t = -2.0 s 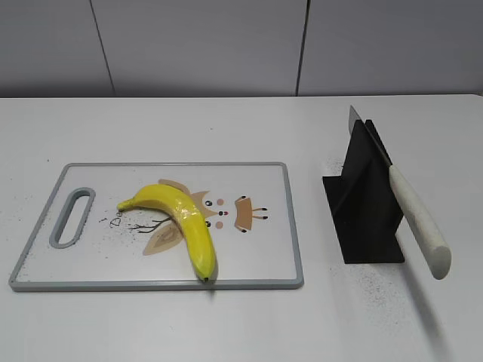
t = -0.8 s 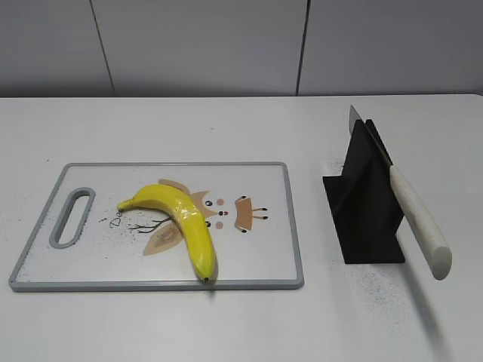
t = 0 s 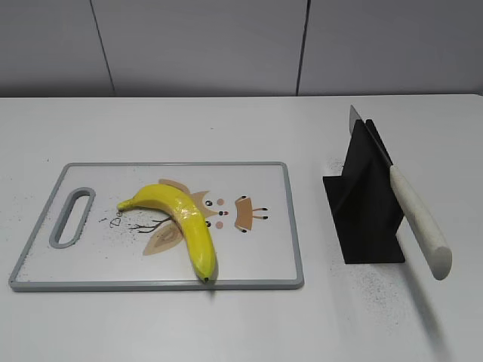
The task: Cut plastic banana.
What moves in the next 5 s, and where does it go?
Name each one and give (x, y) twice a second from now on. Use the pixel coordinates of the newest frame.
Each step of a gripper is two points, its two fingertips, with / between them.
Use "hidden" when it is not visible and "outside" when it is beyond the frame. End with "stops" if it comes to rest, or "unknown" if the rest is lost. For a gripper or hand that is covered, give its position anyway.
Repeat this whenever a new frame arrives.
white-handled kitchen knife: (397, 186) (397, 186) (397, 186) (397, 186) (401, 182) (416, 158) (424, 108) (381, 91) (321, 106) (240, 156) (219, 148)
robot's left gripper: outside outside outside outside outside outside outside outside outside (22, 120)/(31, 166) (121, 128)/(117, 166)
robot's right gripper: outside outside (430, 219)/outside (395, 237)/(446, 231) (406, 233)/(423, 232) (424, 195)/(442, 196) (468, 119)/outside (471, 78)/outside (330, 128)/(335, 118) (301, 163)/(300, 153) (275, 137)/(274, 127)

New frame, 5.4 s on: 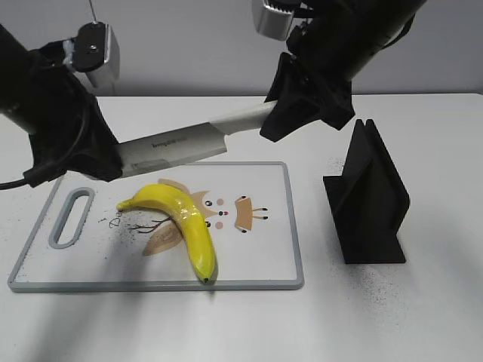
white-handled kitchen knife: (209, 137) (211, 148) (214, 160) (230, 193) (229, 194) (224, 164) (220, 134) (230, 129) (246, 108) (306, 109) (367, 110)
robot's left gripper: (124, 148)/(119, 176) (118, 167)/(118, 168) (139, 178)/(139, 178) (149, 219)/(149, 219) (151, 228)/(151, 228) (143, 195)/(143, 195) (142, 158)/(143, 198) (146, 120)/(153, 165) (99, 62)/(126, 100) outside outside
robot's right gripper: (267, 135)/(266, 125) (273, 146)/(272, 137) (279, 161)/(278, 152) (279, 204)/(278, 195) (281, 206)/(280, 197) (283, 160)/(282, 150) (285, 141)/(284, 131) (290, 140)/(290, 131) (300, 129)/(303, 121) (332, 83)/(342, 77) (391, 121)/(406, 119)

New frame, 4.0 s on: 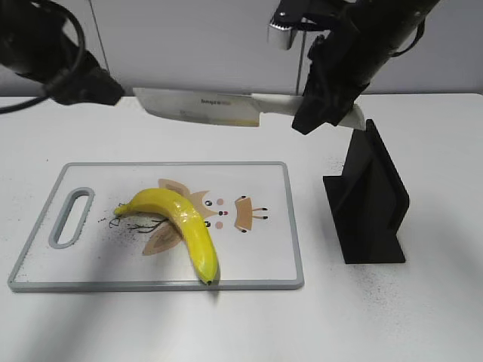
white-handled kitchen knife: (246, 108) (306, 109) (367, 110) (425, 112) (423, 131) (421, 149) (411, 174) (403, 190) stops
robot's left gripper: (99, 62)/(126, 100) outside outside outside outside stops
robot's right gripper: (300, 129)/(303, 121) (332, 83)/(342, 77) (391, 121)/(406, 119) (448, 160)/(466, 160) (447, 203)/(464, 204) (441, 198)/(458, 199) (425, 220)/(441, 221) (397, 221)/(455, 226) (428, 138)/outside outside outside

